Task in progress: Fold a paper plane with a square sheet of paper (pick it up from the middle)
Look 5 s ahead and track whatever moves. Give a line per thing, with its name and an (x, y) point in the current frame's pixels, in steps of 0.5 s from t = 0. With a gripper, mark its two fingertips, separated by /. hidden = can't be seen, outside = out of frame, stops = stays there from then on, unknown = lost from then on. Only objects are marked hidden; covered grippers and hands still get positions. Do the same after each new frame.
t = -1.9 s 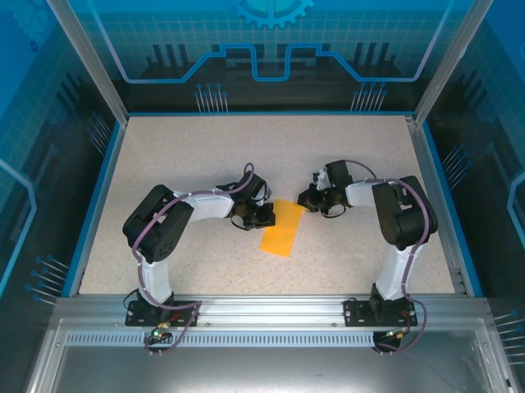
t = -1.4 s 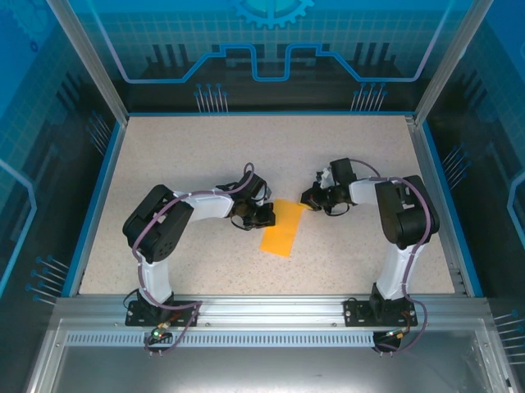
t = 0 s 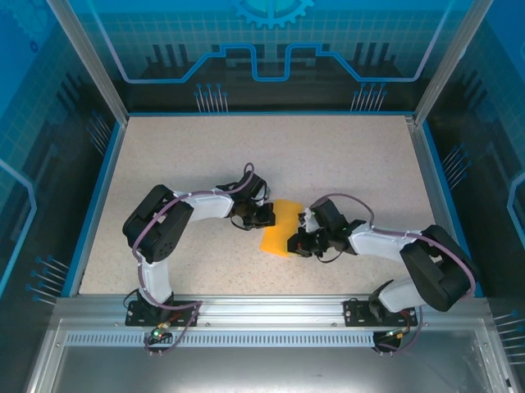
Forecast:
orange folded paper: (281, 228) (281, 228) (281, 228) (281, 228) (281, 228) (280, 222) (278, 215) stops
robot's left gripper: (272, 225)/(273, 225) (272, 225)/(273, 225) (271, 225)/(272, 224) (264, 215)/(269, 214) (260, 216)/(266, 215) (260, 216)/(265, 215) (259, 216)/(264, 215) (252, 214)/(261, 211) (255, 219)/(264, 215) (257, 221)/(266, 217) (260, 223)/(269, 219)
robot's right gripper: (287, 250)/(287, 250) (283, 255)/(283, 255) (298, 229)/(304, 233) (293, 219)/(299, 222) (293, 218)/(298, 221) (286, 212)/(287, 212) (289, 207)/(294, 209) (287, 212)/(293, 214) (286, 223)/(292, 225) stops

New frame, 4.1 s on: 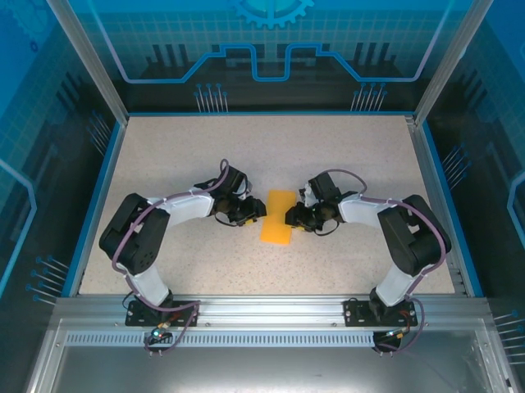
robot's left gripper: (256, 220)/(264, 216) (258, 221)/(267, 217) (261, 223)/(270, 219) (264, 221)/(272, 217) (267, 217)/(275, 213) (268, 212)/(278, 208) (267, 209)/(279, 204) (268, 221)/(277, 216) (269, 222)/(273, 220) stops
robot's right gripper: (286, 223)/(292, 226) (286, 225)/(293, 228) (287, 226)/(293, 228) (287, 226)/(293, 228) (287, 226)/(293, 228) (287, 226)/(293, 228) (287, 226)/(293, 228) (287, 225)/(293, 228) (284, 227)/(290, 228) (267, 240)/(281, 234) (260, 239)/(273, 230)

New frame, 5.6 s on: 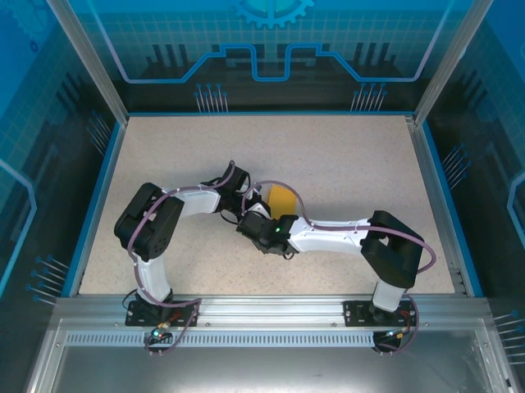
robot's left gripper: (269, 220)/(271, 219) (268, 220)/(273, 217) (253, 214)/(267, 207) (255, 217)/(267, 211) (259, 220)/(269, 216) (260, 221)/(270, 218) (271, 219)/(276, 217) (272, 221)/(276, 219) (272, 221)/(276, 219) (272, 218)/(277, 215) (272, 217)/(277, 215)
robot's right gripper: (266, 234)/(272, 230) (271, 232)/(271, 232) (278, 229)/(278, 229) (285, 222)/(285, 222) (287, 218)/(287, 218) (288, 218)/(289, 218) (286, 218)/(288, 218) (283, 222)/(288, 222) (281, 220)/(282, 220) (285, 220)/(286, 220) (287, 219)/(288, 219)

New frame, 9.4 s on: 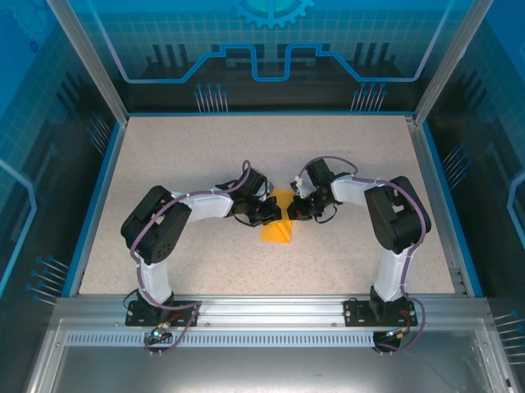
robot's right gripper: (288, 219)/(288, 219) (289, 220)/(289, 220) (288, 217)/(292, 217) (280, 225)/(280, 225) (283, 233)/(283, 233) (282, 232)/(282, 232) (285, 238)/(285, 238) (286, 239)/(286, 239) (288, 243)/(288, 243) (290, 245)/(290, 245) (295, 249)/(295, 249)

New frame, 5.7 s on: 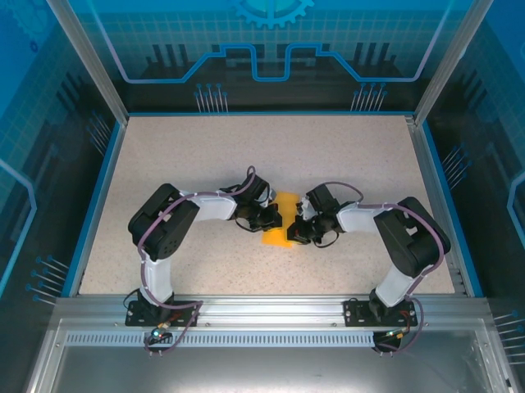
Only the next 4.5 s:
robot's left gripper: (281, 227)/(281, 227) (283, 221)/(283, 221) (279, 225)/(279, 225) (273, 219)/(274, 219) (270, 217)/(271, 216) (264, 210)/(265, 210) (267, 201)/(268, 201) (277, 218)/(278, 218) stops

